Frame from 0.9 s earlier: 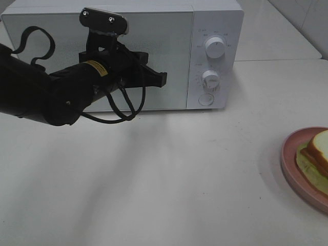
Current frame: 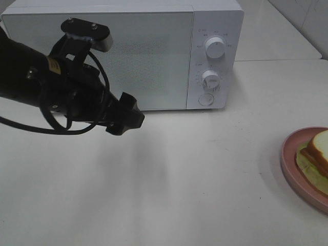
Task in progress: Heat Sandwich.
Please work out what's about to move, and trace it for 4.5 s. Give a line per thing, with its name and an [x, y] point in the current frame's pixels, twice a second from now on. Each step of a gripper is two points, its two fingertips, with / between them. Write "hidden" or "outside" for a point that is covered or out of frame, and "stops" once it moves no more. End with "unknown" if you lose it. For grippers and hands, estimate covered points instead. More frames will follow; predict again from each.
black robot gripper: [140, 123]/[143, 117] [91, 159]/[96, 152] [30, 168]/[35, 160] outside outside outside outside outside outside outside

